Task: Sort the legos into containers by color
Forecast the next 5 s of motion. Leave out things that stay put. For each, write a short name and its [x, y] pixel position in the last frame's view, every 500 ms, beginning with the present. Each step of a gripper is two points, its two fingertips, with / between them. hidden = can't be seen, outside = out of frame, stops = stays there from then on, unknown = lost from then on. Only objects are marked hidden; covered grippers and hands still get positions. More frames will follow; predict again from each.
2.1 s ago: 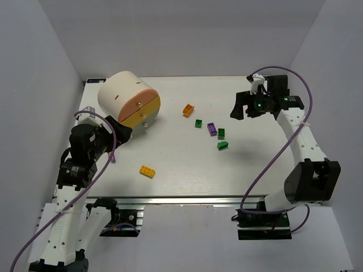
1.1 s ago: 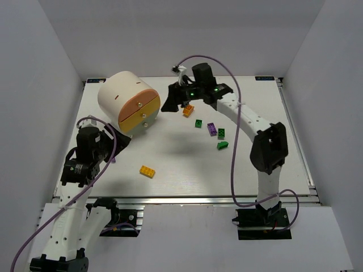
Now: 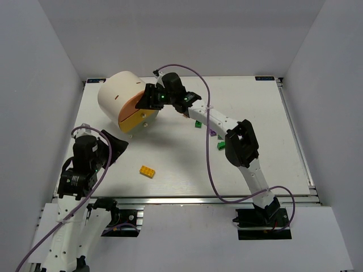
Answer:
orange drawer: [129, 96] [128, 96] [136, 103] [141, 106] [144, 108] stops
flat purple lego brick: hidden hidden hidden [112, 157] [112, 157] [112, 157] [112, 155] [110, 131] [123, 109] [142, 94] [147, 108]
robot's left gripper: [116, 153]/[126, 143] [115, 155]/[125, 144] [113, 155]/[123, 143] [113, 152]/[124, 142] [116, 153]/[121, 150] [105, 157]/[117, 151] [109, 155]/[113, 153] [103, 134]/[107, 131] [124, 103]/[127, 101] [140, 93]/[144, 93] [134, 93]/[147, 92]
robot's right gripper: [136, 107]/[143, 107] [136, 104]/[139, 105] [147, 112]/[150, 112] [153, 118]/[163, 116] [173, 133]/[178, 123] [193, 151]/[195, 136] [197, 148]/[199, 135] [202, 139]/[202, 139] [204, 135]/[204, 135] [207, 134]/[207, 132] [207, 134]/[211, 127]

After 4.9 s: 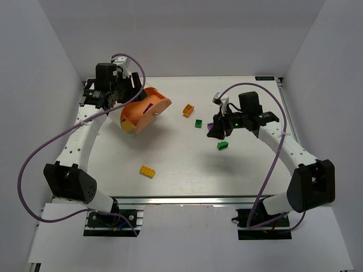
purple lego brick: [212, 129] [212, 129] [212, 129] [211, 129] [206, 119] [167, 89] [145, 88] [135, 106] [134, 112] stops
robot's left gripper: [134, 96]/[146, 95] [136, 83]/[139, 83] [124, 129]/[136, 125] [127, 144]/[137, 137] [129, 152]/[138, 145] [134, 159]/[143, 152] [134, 160]/[142, 152] [139, 147]/[142, 144] [146, 122]/[146, 122] [154, 104]/[154, 104] [166, 109]/[167, 109]
robot's right gripper: [207, 135]/[211, 129] [209, 124]/[217, 119] [208, 124]/[217, 120] [208, 132]/[214, 129] [209, 131]/[213, 128] [168, 95]/[170, 88] [141, 93]/[144, 87] [138, 99]/[144, 89] [183, 84]/[183, 84] [200, 100]/[200, 100] [204, 99]/[204, 99]

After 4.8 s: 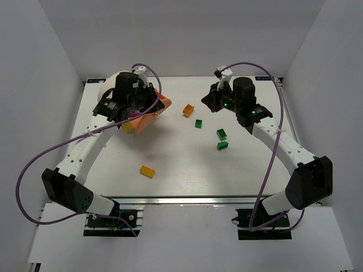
orange drawer: [144, 108] [144, 108] hidden hidden hidden [130, 96] stops
robot's left gripper: [164, 106]/[164, 106] [163, 110]/[166, 110] [152, 105]/[163, 109] [145, 103]/[158, 108] [138, 102]/[153, 107] [137, 103]/[150, 107] [133, 113]/[149, 112] [114, 143]/[130, 133] [115, 149]/[130, 138] [116, 150]/[130, 139] [123, 155]/[137, 144]
robot's right gripper: [202, 100]/[202, 100] [206, 100]/[206, 100] [207, 100]/[207, 100] [207, 101]/[207, 101] [208, 101]/[208, 101] [207, 107]/[207, 107] [182, 125]/[186, 119] [150, 116]/[157, 115] [144, 114]/[151, 115] [141, 115]/[146, 116] [147, 119]/[149, 119]

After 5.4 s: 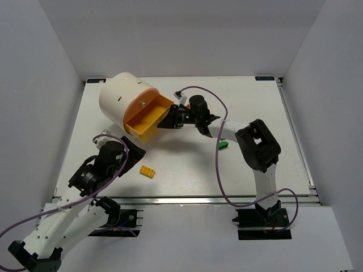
long yellow lego brick: [147, 171] [147, 171] [147, 171] [148, 169] [147, 165] hidden hidden [155, 117] stops
robot's left gripper: [131, 163]/[144, 151] [137, 172]/[148, 161] [142, 178]/[152, 167] [148, 174]/[153, 169] [148, 161]/[153, 157] [153, 115]/[160, 115] [148, 103]/[157, 107] [146, 101]/[159, 104] [123, 123]/[135, 119] [129, 128]/[140, 123] [131, 131]/[142, 126]
robot's right gripper: [158, 126]/[160, 126] [166, 132]/[170, 130] [188, 133]/[193, 128] [194, 133]/[200, 128] [200, 132]/[200, 132] [201, 133]/[201, 132] [200, 131]/[205, 126] [193, 102]/[203, 100] [184, 103]/[197, 105] [184, 105]/[196, 108] [187, 111]/[193, 112]

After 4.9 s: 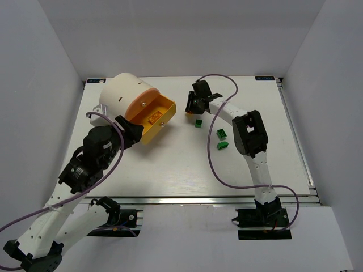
yellow drawer: [149, 116] [149, 116] [149, 116] [149, 116] [149, 116] [148, 116] [143, 113] [139, 110] [134, 108] stops
orange-yellow lego brick: [190, 110] [195, 99] [175, 91] [152, 104] [148, 122] hidden hidden hidden hidden hidden hidden
robot's left gripper: [131, 131]/[142, 126] [135, 136]/[145, 131] [138, 143]/[147, 138] [140, 146]/[148, 141] [153, 146]/[153, 146] [158, 133]/[159, 133] [144, 132]/[155, 131] [143, 128]/[157, 128] [141, 123]/[158, 123] [137, 123]/[154, 122] [149, 127]/[150, 127]
robot's right gripper: [187, 111]/[193, 112] [193, 103]/[199, 101] [172, 98]/[175, 93] [154, 110]/[157, 100] [167, 104]/[167, 104] [198, 105]/[198, 105] [203, 106]/[203, 106] [205, 107]/[205, 107] [208, 107]/[208, 107] [210, 110]/[210, 110] [211, 110]/[211, 110]

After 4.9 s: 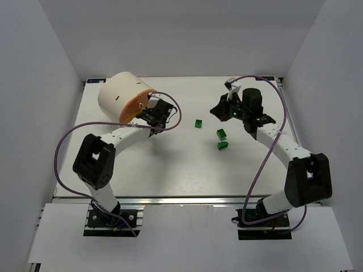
grey-green drawer: hidden hidden hidden hidden [142, 120] [146, 122] [150, 125] [150, 125] hidden [150, 125] [150, 125]
green lego brick: [221, 134] [221, 134] [221, 134] [221, 134] [221, 134] [221, 134] [221, 134] [221, 134] [221, 134] [221, 134] [198, 130]
robot's left gripper: [148, 124]/[148, 124] [149, 126]/[153, 126] [143, 123]/[149, 124] [142, 125]/[147, 127] [144, 126]/[146, 126] [153, 134]/[155, 134] [156, 138]/[159, 138] [156, 137]/[170, 137] [168, 140]/[173, 140] [150, 137]/[164, 135] [134, 139]/[147, 135]
robot's right gripper: [211, 110]/[211, 110] [211, 110]/[211, 110] [211, 111]/[211, 111] [212, 110]/[212, 110] [213, 110]/[213, 110] [213, 113]/[213, 113] [214, 115]/[214, 115] [210, 125]/[220, 119] [216, 132]/[225, 126] [219, 136]/[224, 133] [201, 135]/[203, 130]

